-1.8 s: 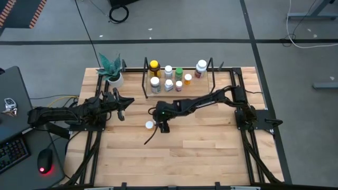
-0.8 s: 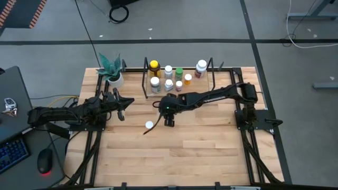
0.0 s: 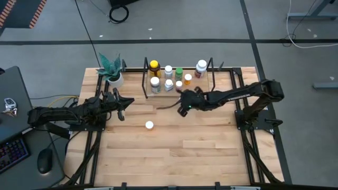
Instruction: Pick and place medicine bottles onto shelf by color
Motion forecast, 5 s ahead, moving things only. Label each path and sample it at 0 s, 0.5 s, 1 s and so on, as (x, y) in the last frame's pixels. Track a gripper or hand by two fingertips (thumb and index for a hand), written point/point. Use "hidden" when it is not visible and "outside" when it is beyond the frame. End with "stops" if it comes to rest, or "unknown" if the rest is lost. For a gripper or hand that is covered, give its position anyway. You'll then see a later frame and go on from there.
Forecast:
robot's right gripper: (180, 102)/(183, 98) (189, 97)/(193, 95) (196, 93)/(202, 91) (197, 89)/(202, 88) (198, 90)/(203, 89) (197, 91)/(202, 90) (197, 91)/(203, 90) (197, 91)/(204, 89) (196, 92)/(203, 89) (173, 95)/(178, 90) (157, 110)/(159, 103)

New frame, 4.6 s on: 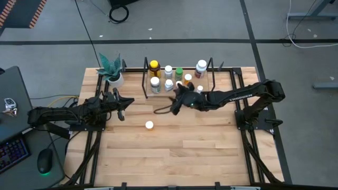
robot's right gripper: (169, 97)/(174, 91) (156, 112)/(157, 104) (146, 123)/(146, 115) (144, 131)/(144, 120) (146, 132)/(145, 120) (148, 131)/(147, 120) (148, 129)/(148, 121) (148, 127)/(148, 119) (151, 123)/(152, 116) (153, 120)/(153, 113) (155, 116)/(156, 109)

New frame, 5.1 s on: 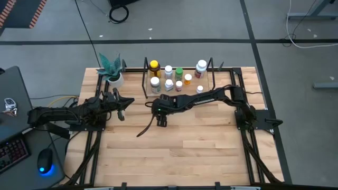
orange bottle with white cap: hidden hidden (180, 102) (185, 91) hidden hidden hidden hidden hidden (189, 88) (189, 88)
robot's right gripper: (156, 116)/(157, 109) (164, 114)/(166, 107) (178, 104)/(182, 98) (182, 94)/(187, 89) (184, 91)/(189, 86) (184, 91)/(190, 85) (184, 91)/(190, 85) (181, 89)/(188, 82) (182, 87)/(187, 81) (184, 84)/(186, 82) (185, 84)/(186, 83)

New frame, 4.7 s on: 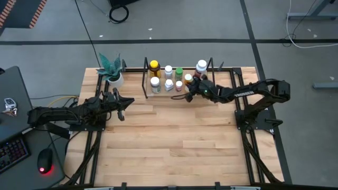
robot's right gripper: (185, 84)/(186, 83) (185, 85)/(186, 84) (186, 86)/(186, 85) (186, 86)/(187, 85) (186, 85)/(187, 84) (186, 84)/(187, 83) (190, 84)/(191, 84) (192, 96)/(192, 96) (194, 93)/(194, 93) (193, 91)/(193, 91) (191, 92)/(191, 92)

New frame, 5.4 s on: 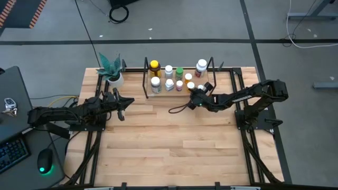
robot's right gripper: (193, 90)/(193, 90) (191, 90)/(191, 89) (185, 92)/(186, 92) (200, 98)/(200, 98) (206, 98)/(206, 98) (211, 98)/(211, 98) (212, 97)/(212, 97) (212, 94)/(212, 93) stops

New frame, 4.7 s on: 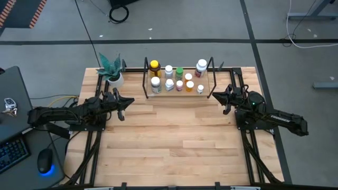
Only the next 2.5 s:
human hand: outside (23, 177)/(35, 173) (35, 161)/(40, 148) (35, 162)/(40, 150) stops

